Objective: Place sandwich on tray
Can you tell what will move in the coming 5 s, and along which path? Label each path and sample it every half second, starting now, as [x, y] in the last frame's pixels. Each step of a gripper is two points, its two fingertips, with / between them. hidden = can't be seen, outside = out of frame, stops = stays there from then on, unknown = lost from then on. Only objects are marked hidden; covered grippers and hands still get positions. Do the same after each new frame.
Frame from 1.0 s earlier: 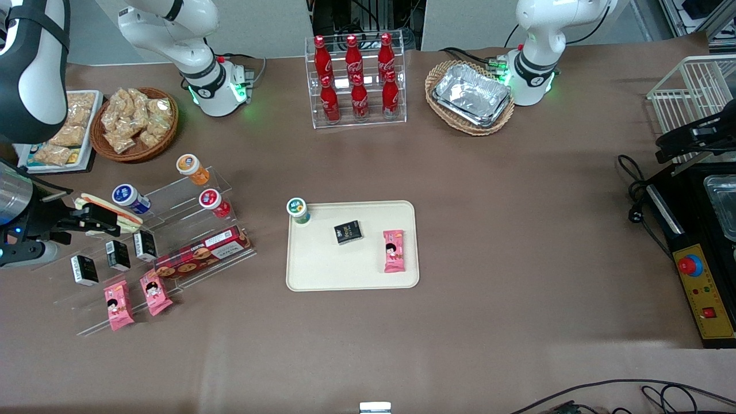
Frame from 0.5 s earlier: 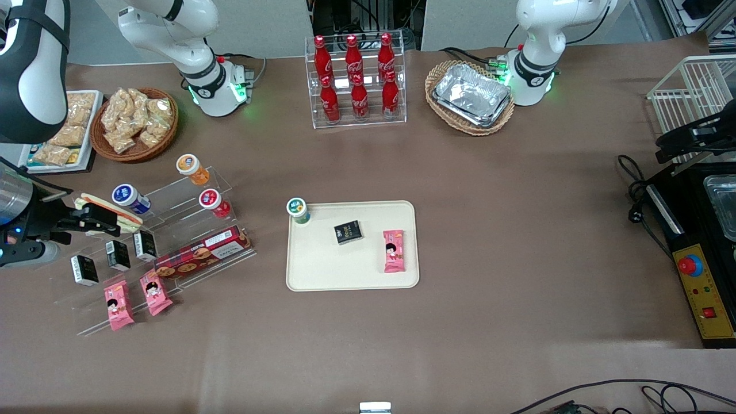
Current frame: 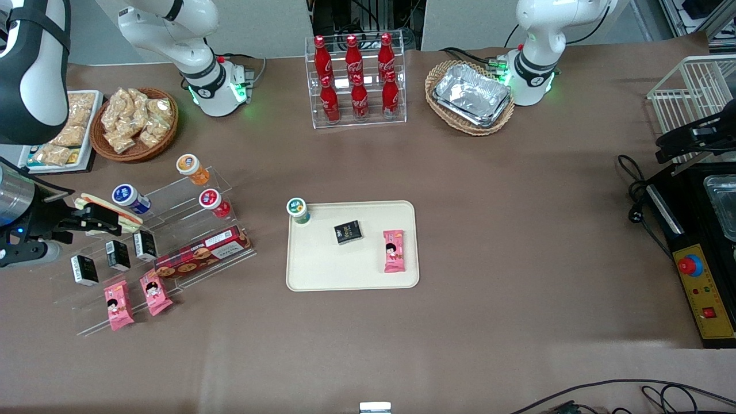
gripper: [75, 238]/[120, 231] [68, 231]/[111, 225] [45, 220]/[89, 213] [9, 206]/[53, 204] [13, 193]/[48, 209] [26, 185]/[52, 210] [46, 188]/[61, 217] [74, 189]/[80, 220] [88, 189]/[94, 220] [91, 198]/[95, 228] [94, 207]/[96, 235]

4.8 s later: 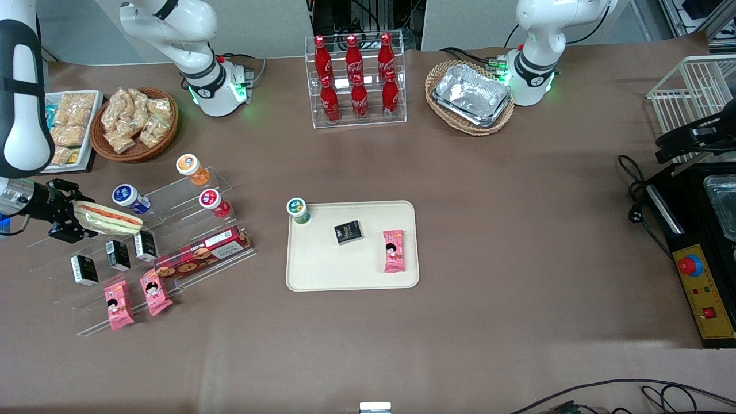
triangular sandwich: [105, 219] [104, 222] [85, 234] [73, 241] [92, 245] [196, 233] [282, 231] [312, 256] [327, 268] [343, 262] [346, 261]
gripper: [93, 205]/[95, 235] [97, 214]/[98, 231] [74, 226]/[74, 239] [36, 238]/[35, 251] [72, 235]/[75, 247] [194, 220]/[200, 232] [283, 221]/[291, 233] [309, 249]/[315, 261] [324, 260]/[329, 271] [339, 253]/[347, 268] [329, 253]/[345, 277]

